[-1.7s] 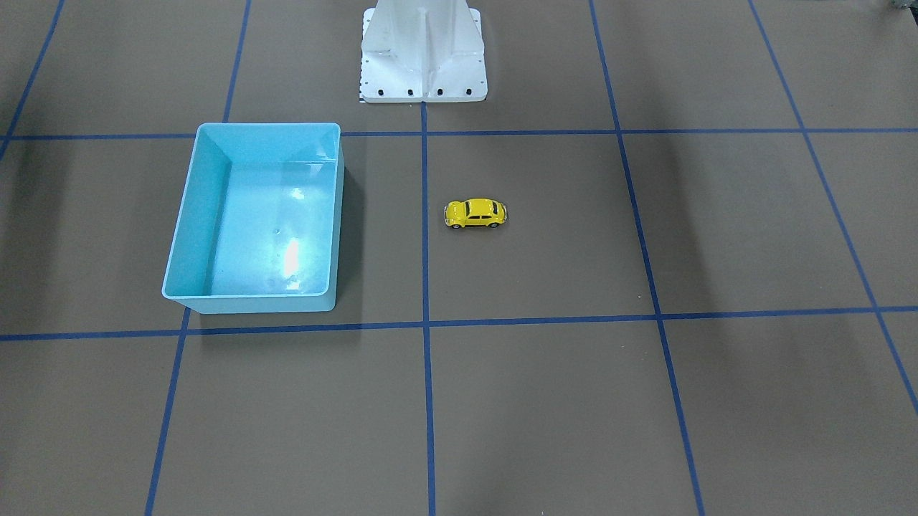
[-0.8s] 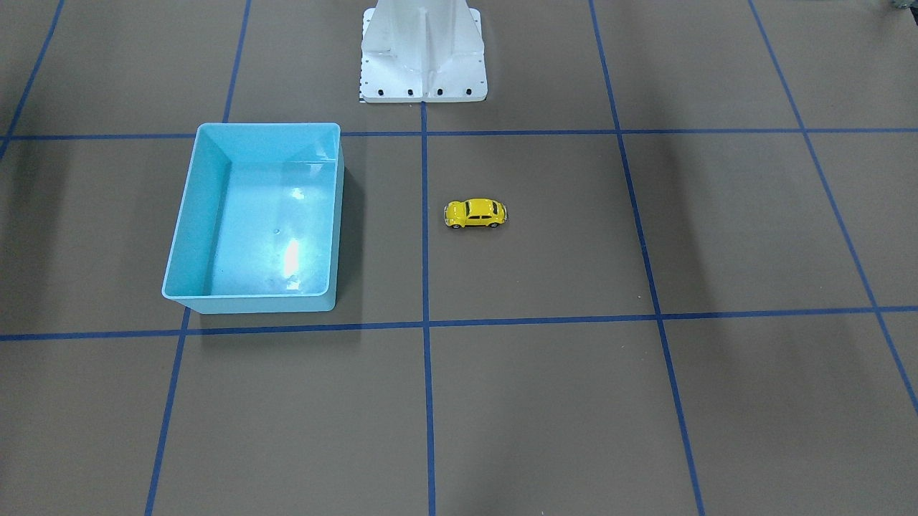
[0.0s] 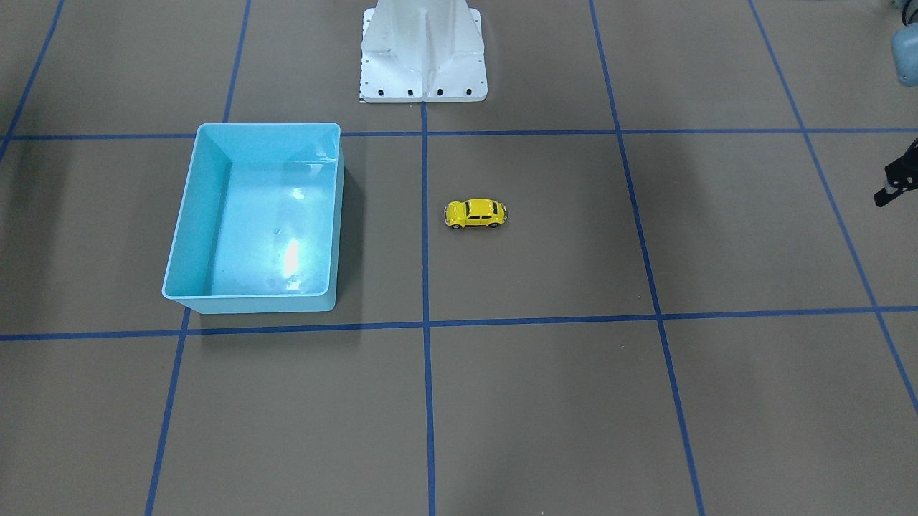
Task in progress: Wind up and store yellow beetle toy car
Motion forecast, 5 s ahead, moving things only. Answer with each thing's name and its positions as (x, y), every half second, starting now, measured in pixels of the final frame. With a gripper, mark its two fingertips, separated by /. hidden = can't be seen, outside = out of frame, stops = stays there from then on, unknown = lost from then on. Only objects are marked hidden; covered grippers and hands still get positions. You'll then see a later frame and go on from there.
robot's left gripper: outside/(884, 204) (809, 259)/(756, 230) (711, 286)/(663, 251) (609, 274)/(571, 235) (528, 238)/(505, 196) (471, 226)/(465, 183) (453, 217)/(449, 175) (456, 226)/(452, 186) (455, 231)/(451, 192) (455, 233)/(452, 194) (456, 230)/(454, 201)

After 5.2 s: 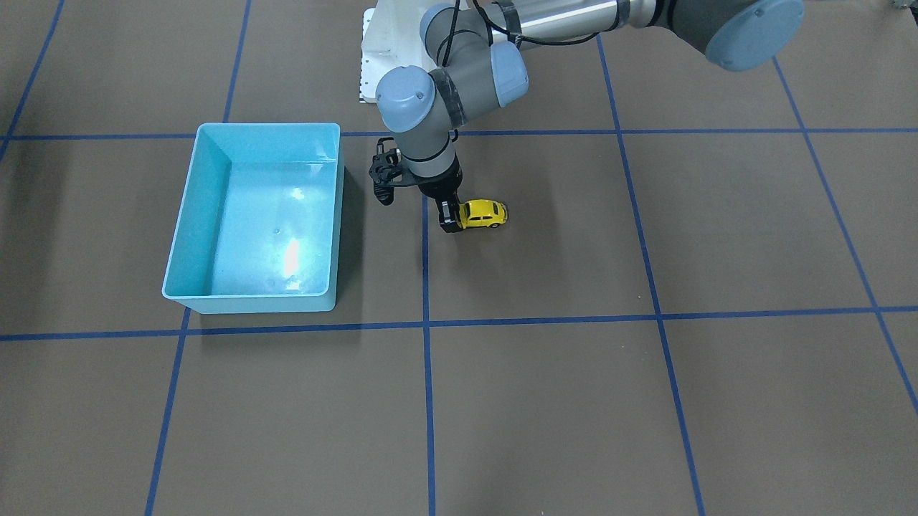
yellow beetle toy car: (478, 214) (530, 224) (583, 234) (635, 244) (650, 264) (658, 279) (653, 281) (647, 283) stops
robot's left gripper: (456, 227)/(454, 205) (474, 235)/(470, 213) (547, 249)/(541, 225) (627, 261)/(623, 235) (642, 276)/(639, 250) (638, 294)/(634, 269) (632, 300)/(628, 275) (627, 300)/(624, 275) stops

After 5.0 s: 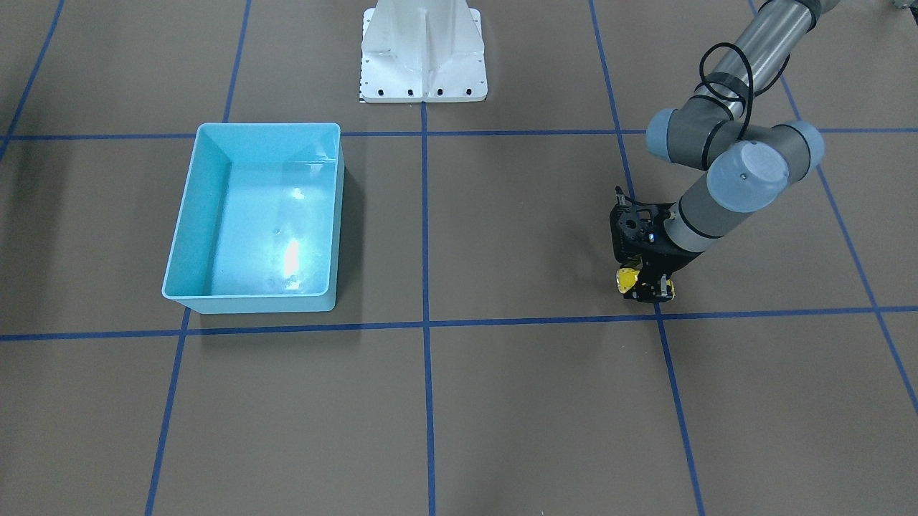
yellow beetle toy car: (645, 282) (655, 282) (663, 280) (670, 274) (676, 271) (682, 268) (688, 266) (693, 264) (698, 262) (703, 259) (707, 257)
robot's left gripper: (624, 294)/(621, 270) (631, 298)/(629, 274) (639, 293)/(636, 269) (646, 288)/(643, 265) (650, 283)/(647, 260) (657, 280)/(655, 257) (665, 277)/(662, 254) (672, 276)/(669, 253) (676, 273)/(673, 250) (680, 271)/(676, 248) (684, 270)/(681, 247)

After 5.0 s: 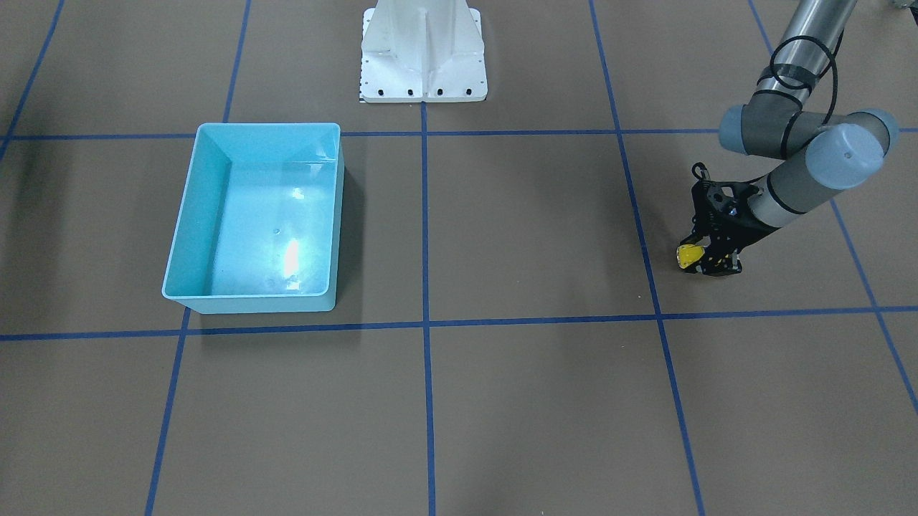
yellow beetle toy car: (707, 257) (708, 257) (674, 254) (568, 246) (487, 236) (409, 226) (386, 224) stops
robot's left gripper: (684, 270)/(681, 247) (686, 269)/(683, 246) (693, 275)/(687, 236) (697, 277)/(690, 235) (737, 285)/(722, 241) (826, 278)/(786, 237) (909, 252)/(850, 229) outside/(892, 199) outside outside outside
robot's right gripper: outside outside outside outside outside outside outside outside (221, 136)/(156, 171) (336, 128)/(306, 174) (374, 174)/(365, 218)

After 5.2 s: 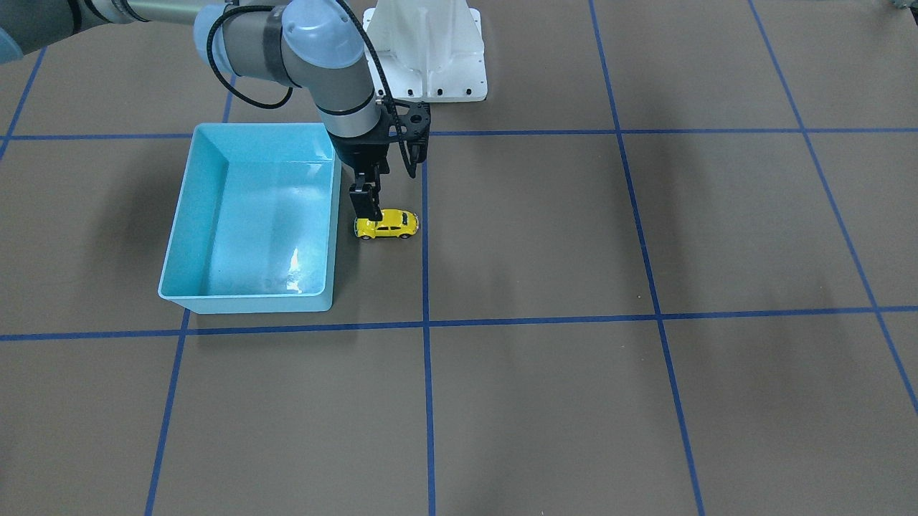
yellow beetle toy car: (386, 224) (386, 224) (386, 224) (391, 222) (402, 218) (413, 214) (347, 209) (280, 204) (248, 211) (255, 229) (262, 239)
robot's right gripper: (382, 175)/(374, 218) (386, 180)/(381, 221) (387, 199)/(384, 239) (386, 204)/(384, 244) (390, 204)/(388, 235) (411, 204)/(411, 224) (390, 179)/(386, 203) (277, 163)/(273, 187) (252, 212)/(248, 234) (261, 227)/(258, 249) (275, 202)/(271, 245)

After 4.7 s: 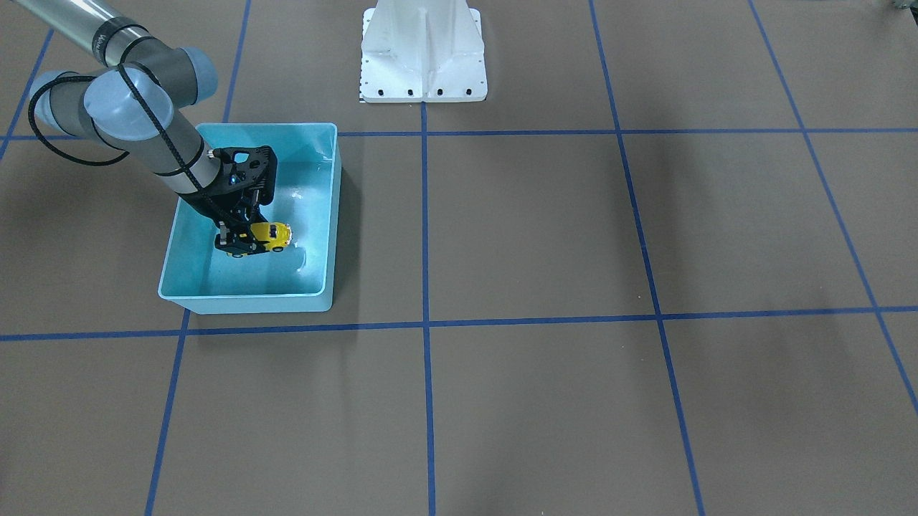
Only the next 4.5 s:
robot's right gripper: (268, 219)/(265, 247) (275, 187)/(262, 235) (168, 190)/(108, 237) outside outside outside outside outside stops

